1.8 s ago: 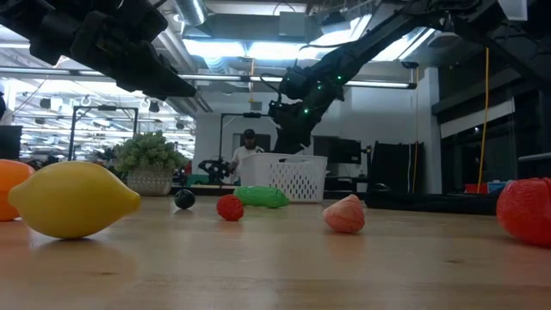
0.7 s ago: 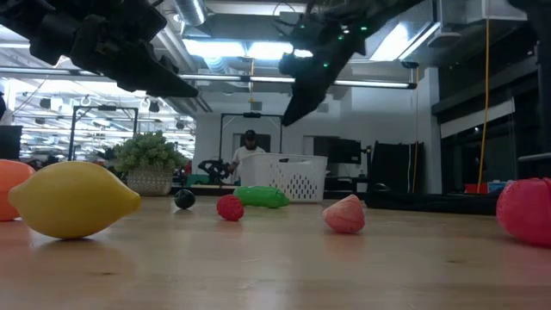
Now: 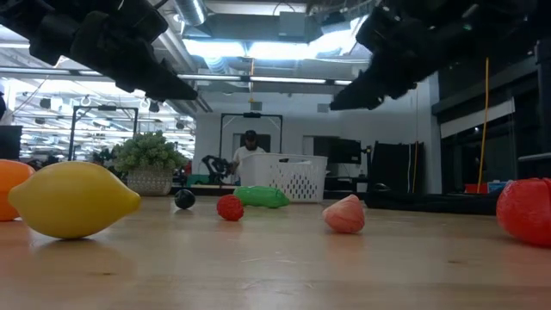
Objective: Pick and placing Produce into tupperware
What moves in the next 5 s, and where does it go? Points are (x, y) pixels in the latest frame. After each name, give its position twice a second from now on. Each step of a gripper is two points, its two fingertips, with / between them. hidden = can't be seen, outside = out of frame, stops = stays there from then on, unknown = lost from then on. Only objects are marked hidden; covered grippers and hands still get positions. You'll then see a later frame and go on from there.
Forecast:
small dark berry: (184, 199) (184, 199) (184, 199) (184, 199) (184, 199) (184, 199) (184, 199) (185, 199) (186, 199) (191, 181) (210, 145)
robot's left gripper: (196, 95)/(189, 91) (197, 91)/(191, 86) (180, 80)/(176, 75) (167, 98)/(166, 93) (168, 147)/(168, 145) (167, 148)/(165, 147) (165, 189)/(168, 192) (168, 205)/(173, 208) (169, 208)/(169, 208) (172, 195)/(172, 195) (197, 154)/(197, 154)
robot's right gripper: (335, 101)/(331, 107) (344, 98)/(338, 105) (343, 97)/(337, 103) (343, 98)/(337, 104) (347, 105)/(340, 110) (347, 104)/(340, 110) (347, 105)/(341, 111) (347, 106)/(341, 112) (347, 106)/(341, 112) (348, 106)/(341, 112) (352, 102)/(346, 106)

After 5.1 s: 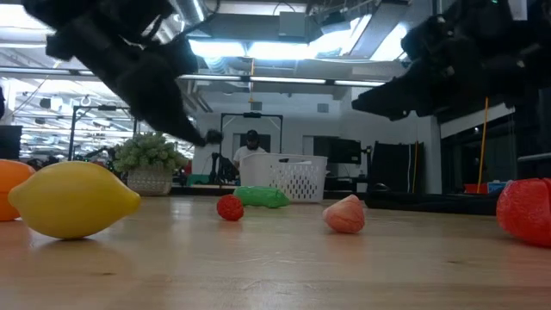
small dark berry: (214, 137) (227, 105) (240, 86) (259, 96) (274, 112) (278, 116) hidden hidden hidden hidden hidden
robot's left gripper: (203, 146)/(203, 146) (222, 105)/(222, 105) (238, 89)/(238, 89) (256, 104)/(256, 104) (272, 122)/(272, 122) (268, 115)/(268, 115) (280, 143)/(280, 143) (269, 170)/(269, 170) (268, 170)/(269, 170) (265, 164)/(266, 164) (277, 88)/(278, 85)
robot's right gripper: (358, 101)/(351, 106) (359, 89)/(352, 95) (358, 87)/(352, 93) (358, 87)/(352, 93) (359, 92)/(352, 98) (359, 93)/(353, 99) (359, 94)/(353, 100) (360, 95)/(353, 101) (361, 100)/(354, 106) stops

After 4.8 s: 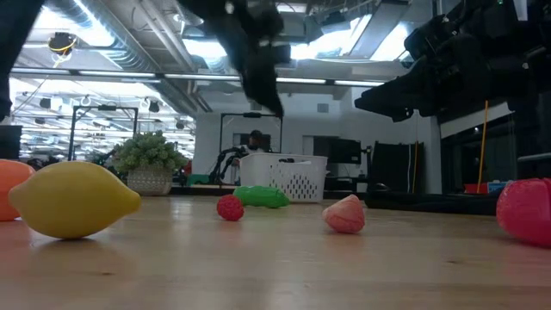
robot's left gripper: (280, 117)/(281, 116) (246, 55)/(243, 50) (191, 50)/(181, 42) (181, 39)/(173, 32) (165, 26)/(158, 20) (162, 24)/(160, 22) (165, 28)/(165, 27) (171, 33)/(166, 28) (173, 35)/(165, 27) stops
robot's right gripper: (361, 99)/(354, 105) (375, 88)/(365, 95) (402, 102)/(387, 110) (436, 58)/(407, 70) (503, 57)/(448, 74) outside/(444, 80) outside/(482, 91) outside/(486, 108) outside/(478, 129) outside/(473, 180) outside/(466, 221)

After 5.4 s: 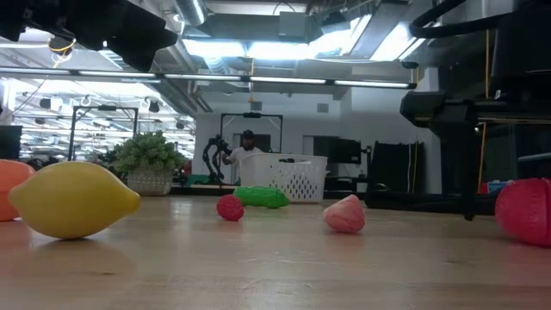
red toy tomato: (533, 212) (529, 211) (525, 211) (491, 198) (406, 92) (355, 43) (337, 70) (317, 87) (296, 100) (289, 113) (297, 115)
robot's left gripper: (174, 38)/(163, 27) (172, 36)/(164, 29) (171, 35)/(165, 30) (170, 34)/(167, 32) (169, 32)/(169, 32) (169, 40)/(165, 36) (184, 82)/(180, 77) (208, 103)/(205, 99) (211, 111)/(208, 106) stops
robot's right gripper: outside/(472, 221) outside/(477, 222) outside/(486, 224) (526, 236)/(467, 220) (388, 91)/(367, 98) (347, 36)/(339, 47) (326, 68)/(327, 73) (314, 79)/(317, 85) (279, 105)/(287, 107) (280, 123)/(288, 123) (294, 111)/(301, 114)

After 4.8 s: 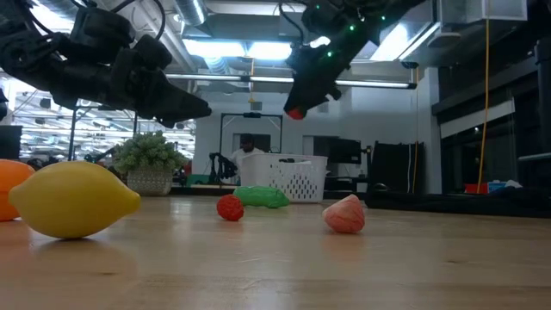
red toy tomato: (296, 111) (297, 121) (295, 146) (294, 161) hidden hidden hidden hidden hidden hidden hidden
robot's left gripper: (210, 112)/(207, 107) (210, 112)/(207, 107) (209, 116)/(206, 110) (209, 115)/(206, 111) (209, 115)/(206, 111) (209, 115)/(205, 111) (204, 109)/(197, 104) (203, 110)/(196, 105) (195, 81)/(186, 74) (112, 113)/(92, 108) (39, 117)/(12, 113)
robot's right gripper: (288, 111)/(295, 114) (289, 121)/(295, 124) (286, 150)/(287, 151) (287, 170)/(288, 171) (287, 169)/(287, 171) (278, 120)/(277, 128) (309, 90)/(298, 104) (334, 119)/(325, 129) (334, 120)/(326, 127) (338, 117)/(327, 125) (337, 116)/(327, 124)

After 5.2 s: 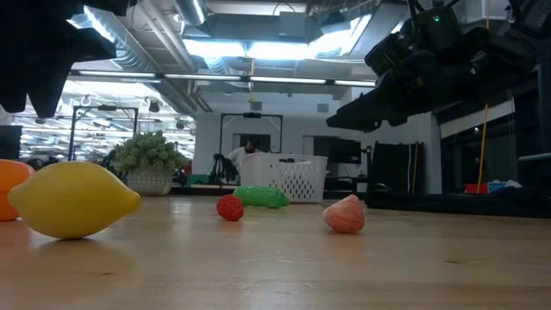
orange toy fruit: (4, 190) (4, 190) (4, 190) (4, 190) (4, 190) (4, 190) (4, 190) (4, 190) (4, 190) (25, 162) (45, 133)
robot's left gripper: (45, 116)/(17, 111) (48, 116)/(16, 109) (61, 119)/(2, 104) (63, 118)/(13, 100) (52, 136)/(12, 124) (38, 166)/outside (25, 172)/outside (8, 197)/outside (9, 200)/outside (20, 197)/outside (101, 111)/(84, 99)

